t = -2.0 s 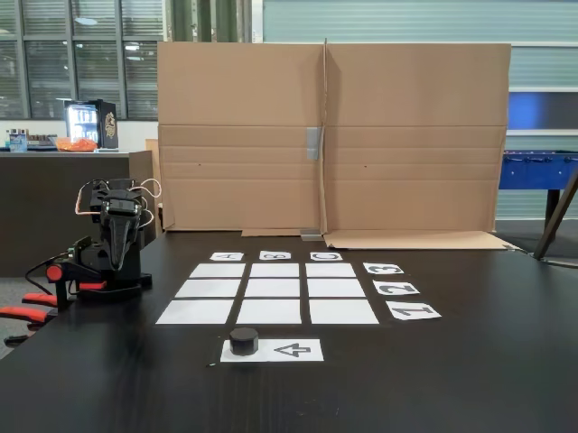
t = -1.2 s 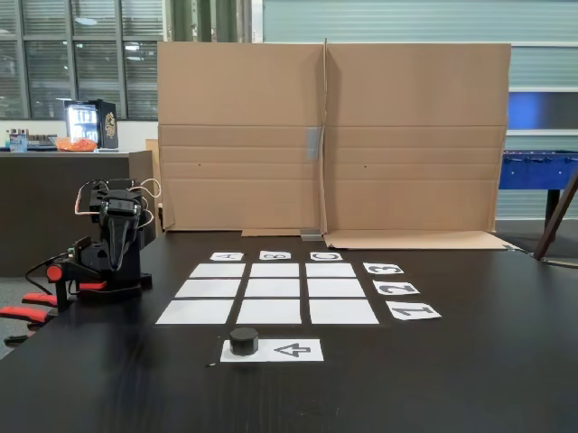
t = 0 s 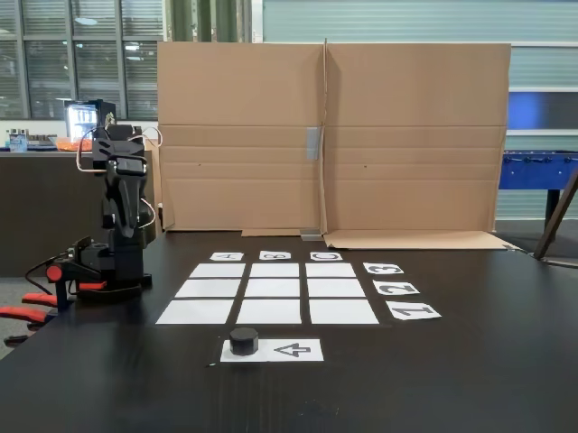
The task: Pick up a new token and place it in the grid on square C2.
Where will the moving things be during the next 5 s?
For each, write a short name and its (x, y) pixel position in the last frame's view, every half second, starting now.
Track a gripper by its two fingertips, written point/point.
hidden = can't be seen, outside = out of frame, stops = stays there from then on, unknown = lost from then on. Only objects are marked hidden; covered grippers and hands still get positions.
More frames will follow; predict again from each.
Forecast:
gripper: (129, 240)/(131, 233) (137, 238)/(147, 223) (148, 239)/(164, 227) (153, 251)/(171, 245) (170, 260)/(196, 257) (189, 281)/(226, 285) (212, 298)/(253, 304) (228, 319)/(270, 327) (237, 331)/(281, 343) (237, 337)/(278, 351) (232, 346)/(245, 352)

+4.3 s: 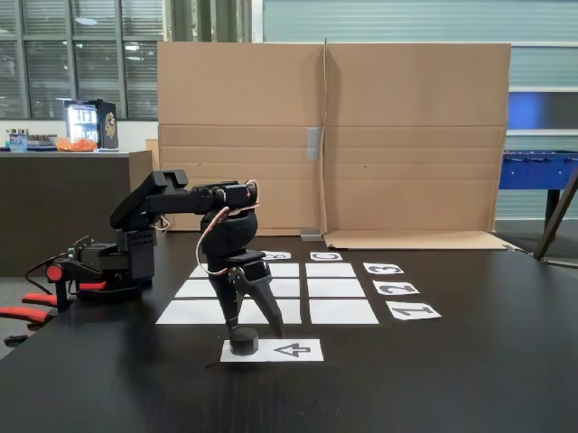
black cylindrical token: (244, 341) (243, 338) (241, 335) (240, 332) (265, 298) (286, 271) (300, 255) (313, 248) (323, 255) (329, 264) (332, 271)
gripper: (237, 335)/(279, 349) (232, 341)/(267, 357) (232, 347)/(245, 354) (234, 341)/(247, 346) (254, 304)/(269, 304) (282, 279)/(299, 277) (295, 263)/(313, 261) (307, 252)/(324, 248) (318, 263)/(335, 259) (322, 273)/(338, 270) (323, 275)/(339, 272)

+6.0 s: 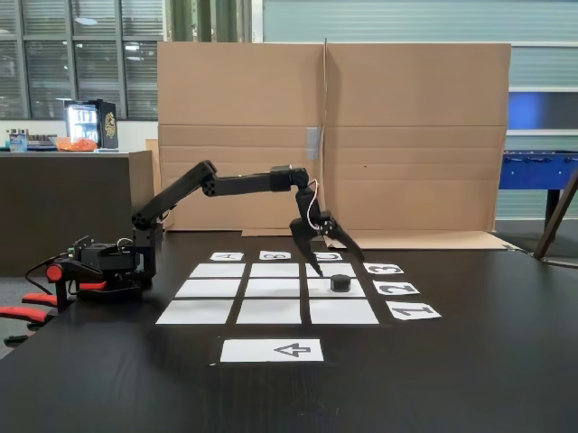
gripper: (323, 276)/(360, 268) (328, 245)/(369, 226) (317, 213)/(353, 181) (261, 200)/(287, 157) (198, 209)/(212, 170) (148, 233)/(148, 232) (114, 257)/(114, 257) (88, 270)/(88, 270) (91, 270)/(91, 270) (92, 278)/(92, 278) (97, 283)/(97, 283)

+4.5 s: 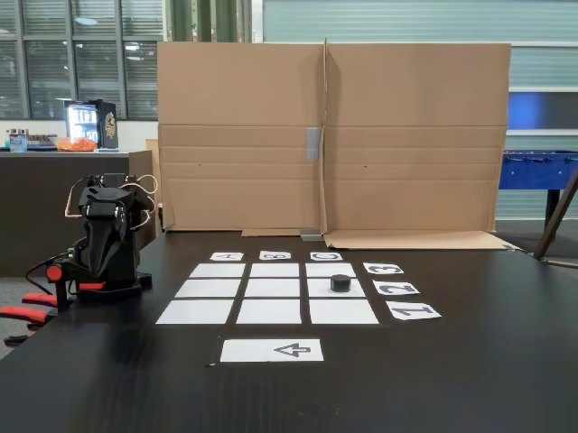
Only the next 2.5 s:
gripper: (92, 278)/(92, 278) (97, 283)/(97, 283) (102, 283)/(102, 283) stops

